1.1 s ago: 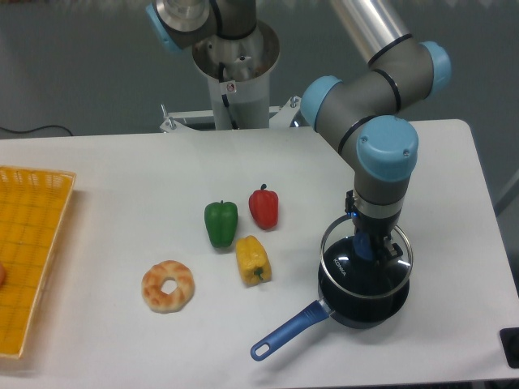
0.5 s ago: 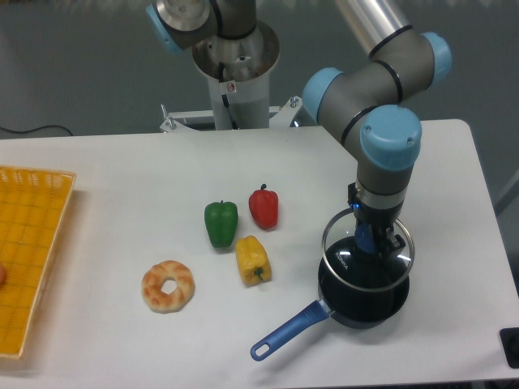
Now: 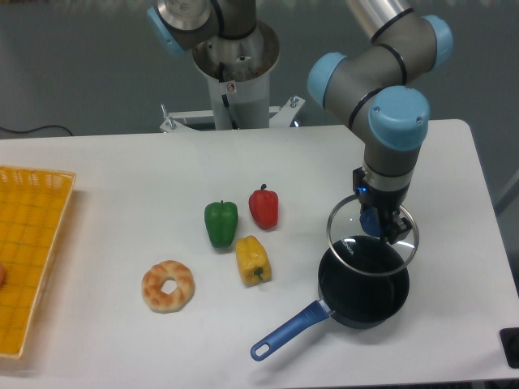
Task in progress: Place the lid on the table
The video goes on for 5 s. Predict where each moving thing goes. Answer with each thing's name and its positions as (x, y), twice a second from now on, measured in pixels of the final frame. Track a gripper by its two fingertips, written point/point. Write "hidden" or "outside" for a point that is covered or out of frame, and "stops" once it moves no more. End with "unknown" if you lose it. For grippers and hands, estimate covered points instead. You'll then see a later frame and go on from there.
glass lid with blue knob: (373, 235) (382, 219) (389, 206) (393, 201) (398, 196) (403, 197) (401, 200) (399, 203) (393, 205) (390, 206) (389, 206)
gripper: (382, 238)/(367, 217) (391, 218)/(377, 198) (399, 209)/(385, 188) (405, 201)/(392, 182) (407, 198)/(395, 179) (413, 201)/(400, 182) (411, 206)/(399, 187) (407, 207)/(396, 188) (403, 208)/(392, 190) (397, 208)/(386, 190) (398, 208)/(386, 190)

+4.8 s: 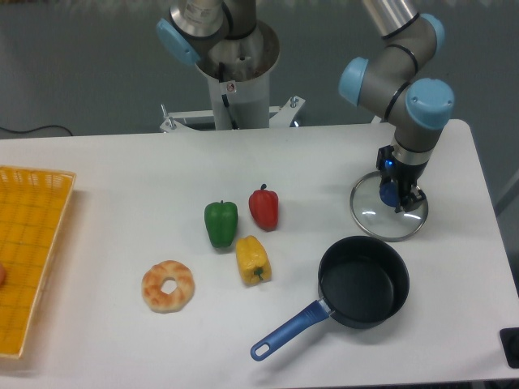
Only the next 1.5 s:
gripper: (397, 208)/(386, 190) (399, 210)/(384, 188) (401, 211)/(384, 186) (414, 213)/(393, 182)

